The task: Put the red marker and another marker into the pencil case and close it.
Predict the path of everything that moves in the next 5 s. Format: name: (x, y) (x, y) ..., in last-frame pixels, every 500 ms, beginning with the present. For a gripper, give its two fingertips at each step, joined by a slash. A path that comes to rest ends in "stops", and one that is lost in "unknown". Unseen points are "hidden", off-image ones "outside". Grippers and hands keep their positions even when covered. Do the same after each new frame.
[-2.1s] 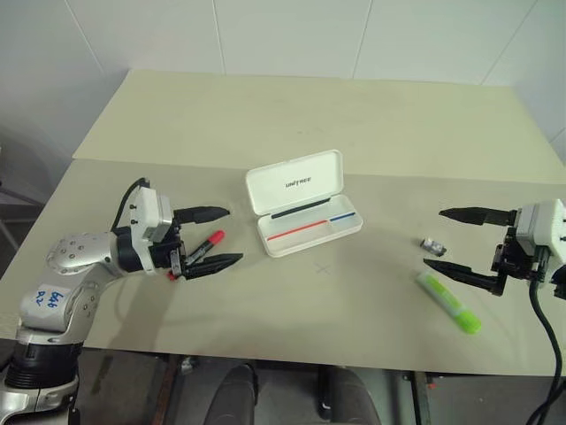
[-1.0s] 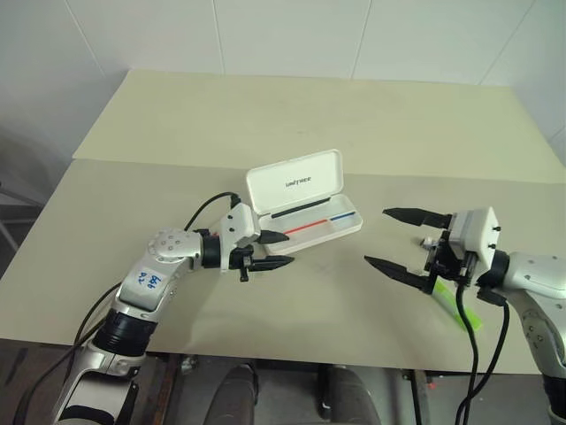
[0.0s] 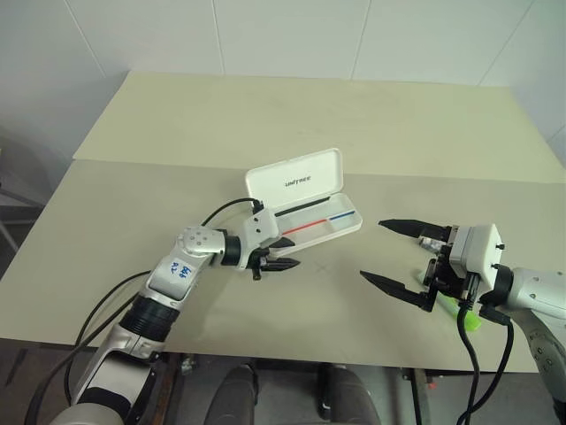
white pencil case: (302, 205) (311, 212) (309, 235) (315, 236) (310, 235) stops
red-capped marker: hidden hidden (196, 255) (196, 255) (196, 255) (196, 255) (196, 255) (196, 255) (202, 256) (225, 255) (268, 256)
left gripper: (294, 244)/(301, 262) (291, 254)/(292, 260) (283, 276)/(284, 282) (290, 278)/(290, 284) (289, 260)/(290, 286) (221, 232)/(241, 273) (172, 240)/(200, 268) (186, 250)/(212, 271) (199, 254)/(207, 261) (222, 253)/(227, 263) (264, 251)/(265, 264)
right gripper: (378, 222)/(359, 271) (378, 219)/(359, 268) (386, 225)/(369, 274) (383, 224)/(366, 273) (377, 223)/(360, 272) (369, 220)/(355, 267) (360, 217)/(348, 265) (360, 214)/(348, 262) (362, 215)/(350, 264) (372, 225)/(361, 273) (378, 227)/(363, 273)

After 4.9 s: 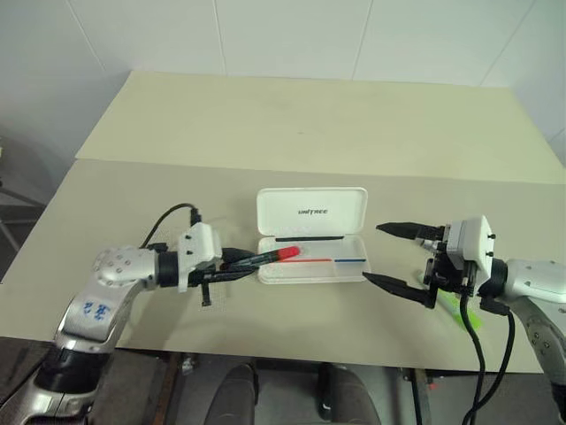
white pencil case: (310, 235) (310, 235) (310, 235) (310, 235) (310, 235) (310, 235) (310, 235) (310, 235) (310, 235) (305, 234) (297, 234)
red-capped marker: (261, 259) (277, 254) (289, 251) (299, 246) (299, 245) (299, 245) (299, 245) (299, 245) (298, 245) (293, 245) (287, 244)
green highlighter: (449, 302) (449, 302) (449, 302) (449, 302) (449, 302) (449, 302) (441, 291) (419, 263) (333, 256) (294, 267) (286, 264)
left gripper: (256, 254)/(257, 268) (275, 247)/(278, 263) (289, 241)/(293, 262) (301, 234)/(306, 267) (302, 237)/(308, 280) (286, 239)/(293, 285) (273, 239)/(277, 285) (260, 237)/(263, 283) (233, 251)/(236, 296) stops
right gripper: (376, 227)/(362, 273) (380, 226)/(363, 272) (383, 224)/(363, 270) (385, 222)/(363, 268) (412, 241)/(386, 279) (458, 280)/(428, 304) (457, 284)/(434, 302) (432, 264)/(417, 277) (343, 250)/(340, 270) (303, 258)/(302, 277) (292, 254)/(294, 272)

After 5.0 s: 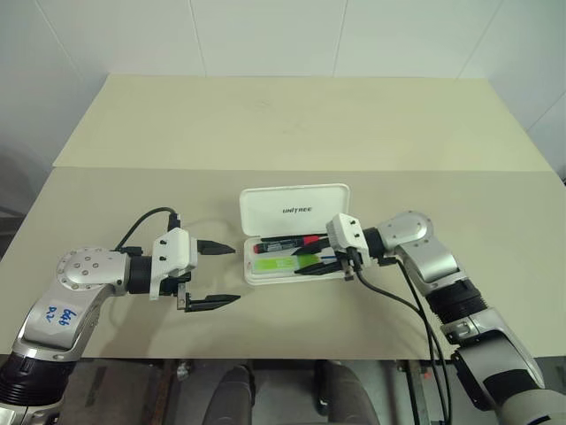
white pencil case: (297, 234) (297, 234) (297, 234) (297, 233) (294, 232) (292, 231) (287, 232) stops
green highlighter: (286, 264) (282, 269) (282, 269) (282, 269) (279, 267) (278, 267) (274, 267) stops
small black and white eraser: hidden hidden hidden (414, 235) (411, 234) (408, 233) (359, 240) (328, 251) (325, 257) (325, 263) (325, 263)
left gripper: (236, 251)/(241, 297) (237, 249)/(243, 296) (251, 247)/(256, 294) (272, 239)/(276, 288) (277, 235)/(282, 283) (276, 233)/(282, 280) (268, 239)/(274, 285) (264, 243)/(270, 289) (263, 240)/(270, 287) (262, 239)/(270, 286) (257, 236)/(264, 280)
right gripper: (292, 254)/(294, 272) (280, 247)/(291, 287) (348, 225)/(348, 270) (425, 227)/(406, 256) (421, 221)/(401, 242) (409, 228)/(401, 237) (357, 235)/(354, 246) (329, 245)/(325, 257) (325, 249)/(324, 264) (326, 241)/(329, 274) (344, 228)/(346, 273)

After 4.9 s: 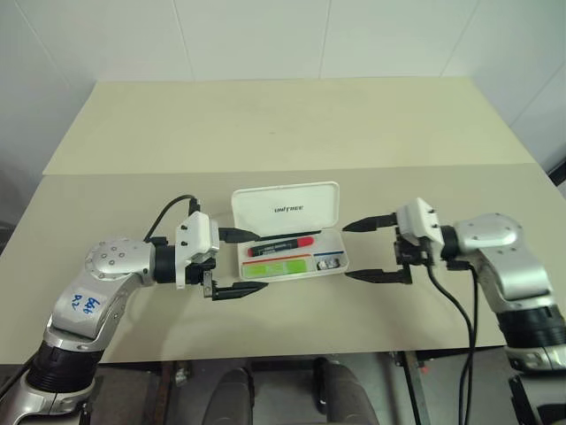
white pencil case: (286, 232) (286, 232) (286, 232) (286, 232) (290, 240) (295, 249) (295, 253) (295, 258) stops
left gripper: (261, 237)/(269, 284) (240, 231)/(245, 262) (219, 225)/(222, 241) (203, 216)/(205, 219) (228, 216)/(229, 220) (247, 222)/(248, 226) (259, 237)/(260, 241) (271, 251)/(272, 255) (271, 255)/(272, 263) (236, 230)/(246, 261) (223, 211)/(237, 253)
right gripper: (342, 228)/(345, 274) (351, 226)/(350, 272) (360, 224)/(356, 271) (367, 220)/(360, 268) (367, 218)/(358, 265) (366, 218)/(355, 264) (366, 219)/(353, 264) (365, 219)/(351, 265) (365, 216)/(350, 262) (369, 210)/(355, 255) (371, 207)/(358, 251)

